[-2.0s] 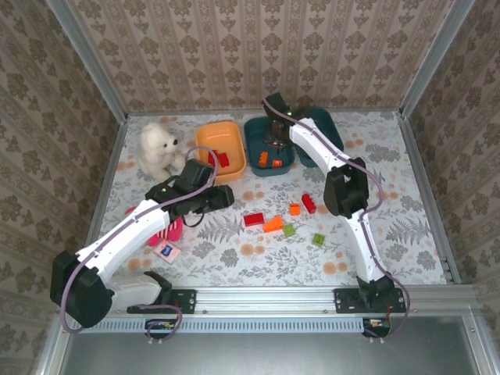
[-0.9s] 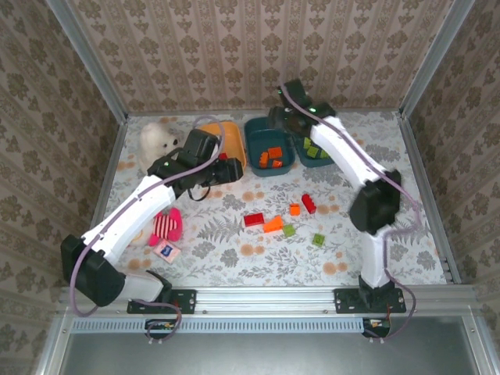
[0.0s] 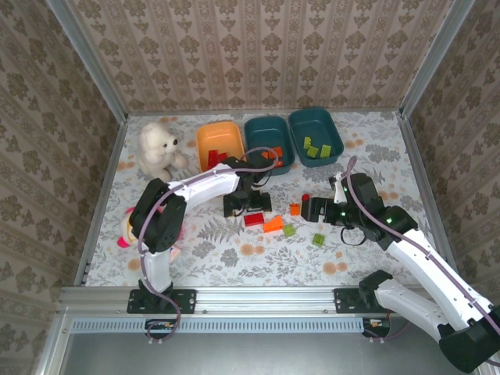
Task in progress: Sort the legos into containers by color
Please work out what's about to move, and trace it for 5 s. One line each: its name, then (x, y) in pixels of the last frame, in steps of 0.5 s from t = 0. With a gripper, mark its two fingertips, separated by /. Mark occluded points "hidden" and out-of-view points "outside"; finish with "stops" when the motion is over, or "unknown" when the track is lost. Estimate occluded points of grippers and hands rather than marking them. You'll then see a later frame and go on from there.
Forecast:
wide red lego brick: (253, 220) (253, 220) (250, 209) hidden hidden (234, 160) stops
robot's left gripper: (236, 215)/(263, 212) (242, 219)/(262, 217) (241, 208)/(257, 207) (218, 137)/(232, 140) (227, 144)/(237, 151) (230, 148)/(241, 159) (219, 132)/(236, 142) (206, 152)/(227, 151) (190, 207)/(208, 199) (184, 223)/(201, 212) (187, 222)/(204, 211)
robot's right gripper: (303, 209)/(326, 211) (302, 209)/(325, 211) (302, 209)/(325, 211) (296, 194)/(320, 196) (299, 194)/(324, 194) (298, 195)/(323, 195) (293, 196)/(317, 195) (265, 219)/(285, 209) (265, 237)/(273, 215) (265, 229)/(267, 214) (267, 219)/(268, 214)

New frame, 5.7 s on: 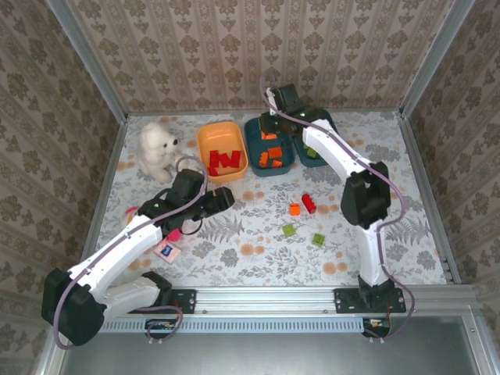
orange sloped lego brick: (269, 134) (265, 139) (262, 143) (261, 145) (261, 145) (261, 145) (261, 145) (261, 145) (261, 145) hidden (261, 145)
narrow red lego brick: (309, 203) (309, 203) (309, 203) (309, 203) (309, 203) (309, 203) (309, 203) (309, 203) (306, 205) (286, 169) (231, 146)
robot's left gripper: (212, 206)/(230, 198) (216, 196)/(234, 189) (207, 189)/(227, 181) (186, 174)/(211, 160) (224, 178)/(244, 167) (268, 201)/(288, 199) (291, 197)/(308, 196) (297, 198)/(312, 197) (303, 201)/(310, 200) (296, 175)/(302, 174) (216, 136)/(221, 133)
robot's right gripper: (263, 124)/(268, 123) (260, 130)/(264, 131) (259, 135)/(270, 140) (265, 105)/(279, 109) (304, 176)/(319, 176) (320, 204)/(337, 205) (330, 208)/(347, 210) (335, 210)/(353, 213) (335, 210)/(353, 213) (331, 210)/(348, 212) (298, 204)/(315, 202)

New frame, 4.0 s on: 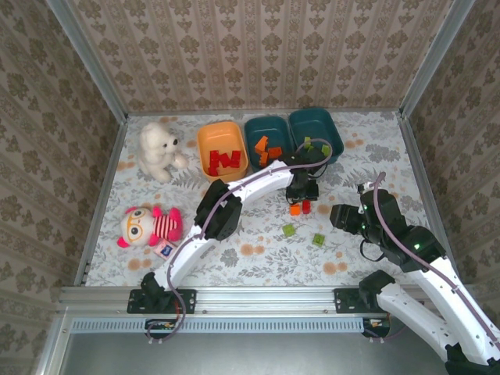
narrow red lego brick: (306, 205) (286, 169) (231, 146) (228, 144) (233, 146) (234, 147) (234, 147) hidden hidden hidden (234, 147)
green square lego brick: (318, 239) (318, 239) (318, 239) (318, 239) (318, 239) (318, 239) (318, 239) hidden hidden hidden (318, 141)
robot's left gripper: (303, 201)/(310, 200) (295, 174)/(301, 173) (216, 136)/(221, 133) (225, 142)/(230, 139) (224, 143)/(234, 137) (247, 158)/(264, 156) (245, 204)/(262, 205) (252, 190)/(269, 190) (258, 161)/(273, 156) (264, 161)/(280, 158) (278, 177)/(295, 177)
robot's right gripper: (335, 210)/(353, 213) (330, 209)/(348, 212) (298, 204)/(315, 202) (292, 193)/(308, 192) (293, 191)/(310, 190) (311, 226)/(330, 231) (311, 237)/(325, 243) (312, 198)/(319, 201) (315, 135)/(322, 138) (315, 137)/(324, 141) (313, 118)/(326, 125)

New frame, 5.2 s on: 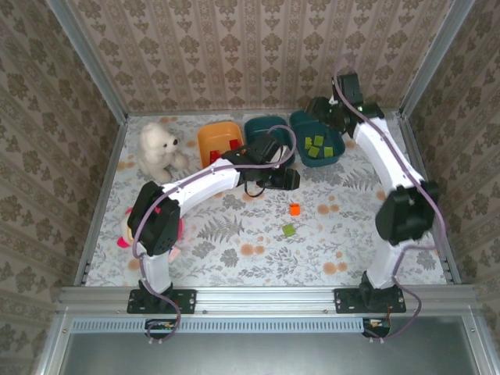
small orange lego brick: (295, 209) (295, 209) hidden hidden hidden hidden (275, 140) (271, 145) stops
robot's left gripper: (279, 183)/(296, 184) (261, 207)/(278, 208) (253, 208)/(271, 208) (247, 207)/(265, 207) (243, 205)/(261, 203) (232, 174)/(248, 165) (233, 158)/(247, 148) (233, 158)/(248, 147) (230, 163)/(245, 153) (219, 216)/(235, 210) (212, 224)/(229, 217)
robot's right gripper: (311, 112)/(325, 119) (301, 201)/(321, 204) (291, 219)/(311, 220) (289, 211)/(302, 212) (286, 197)/(293, 197) (268, 142)/(274, 143) (273, 139)/(279, 141) (269, 141)/(278, 145) (268, 133)/(280, 137) (277, 218)/(298, 214) (282, 237)/(301, 231)

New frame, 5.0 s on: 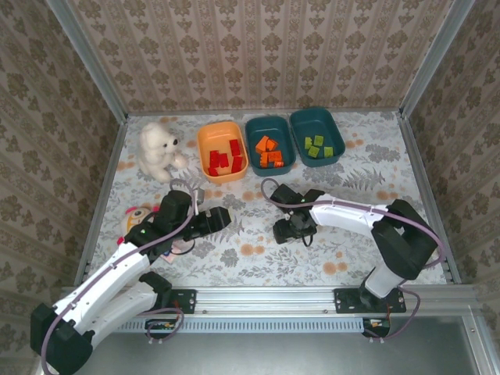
robot's left gripper: (212, 224)/(229, 217) (212, 223)/(228, 217) (223, 204)/(241, 197) (239, 166)/(254, 157) (247, 151)/(262, 142) (247, 151)/(262, 142) (234, 173)/(250, 164) (205, 211)/(227, 201) (151, 218)/(178, 202) (127, 206)/(155, 196) (136, 190)/(163, 183)
robot's right gripper: (282, 237)/(301, 232) (283, 231)/(292, 228) (299, 152)/(308, 152) (307, 125)/(313, 127) (309, 129)/(316, 133) (308, 127)/(320, 133) (306, 111)/(322, 117) (317, 189)/(346, 193) (350, 188)/(381, 198) (340, 186)/(369, 189) (344, 179)/(371, 183)

